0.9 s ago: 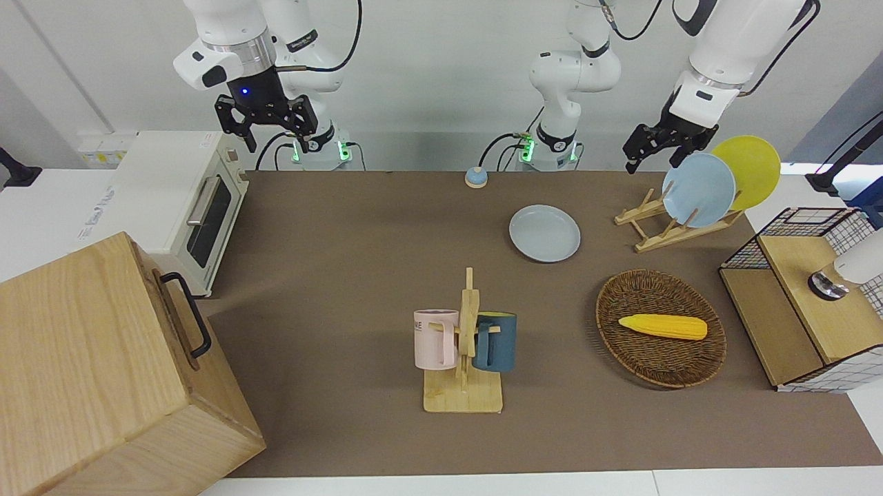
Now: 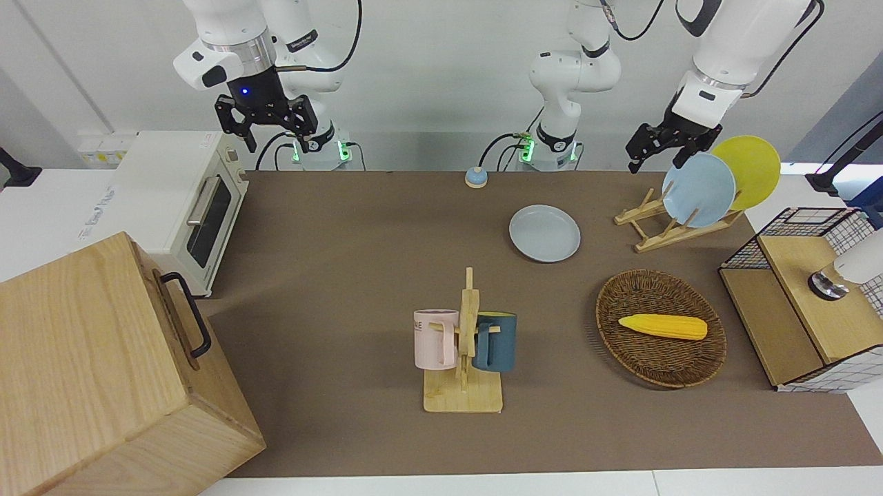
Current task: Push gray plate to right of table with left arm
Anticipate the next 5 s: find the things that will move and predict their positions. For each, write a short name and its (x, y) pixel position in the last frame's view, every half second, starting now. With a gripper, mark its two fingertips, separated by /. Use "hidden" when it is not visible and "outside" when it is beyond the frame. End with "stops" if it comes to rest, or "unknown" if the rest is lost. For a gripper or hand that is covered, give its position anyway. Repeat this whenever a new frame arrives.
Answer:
right gripper: (633, 172)/(677, 165) (633, 173)/(675, 168) (628, 192)/(666, 187) (617, 203)/(653, 199) (597, 213)/(631, 210) (574, 220)/(603, 217) (570, 222)/(594, 220) (568, 224)/(590, 221) (568, 227)/(581, 226) (562, 227)/(572, 227) (557, 227)/(562, 228)

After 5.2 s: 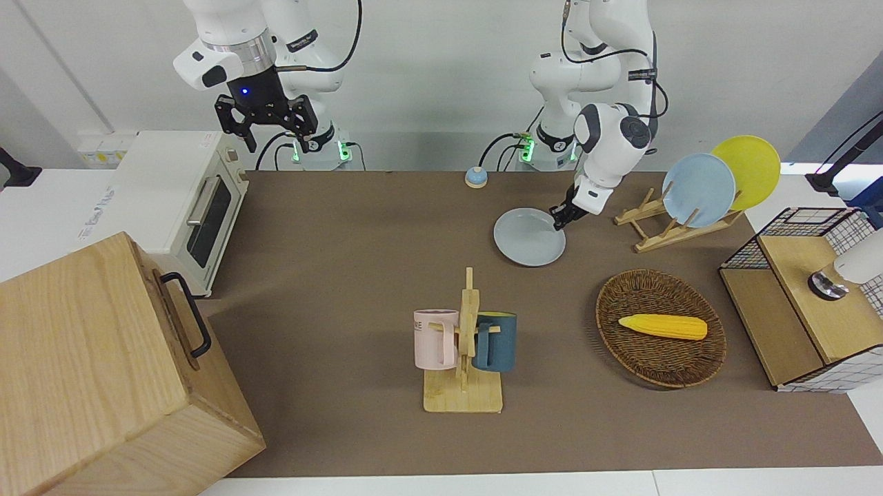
gray plate: (530, 237) (504, 235) (465, 233) (436, 232) (422, 234) (400, 233) (388, 233) stops
right gripper: (555, 227)/(559, 229) (529, 226)/(533, 227) (491, 223)/(495, 225) (463, 222)/(467, 223) (448, 226)/(453, 226) (428, 225)/(432, 225) (417, 223)/(431, 221) (418, 220)/(445, 215) (470, 217)/(502, 211) (538, 205)/(577, 201) (592, 183)/(635, 182)

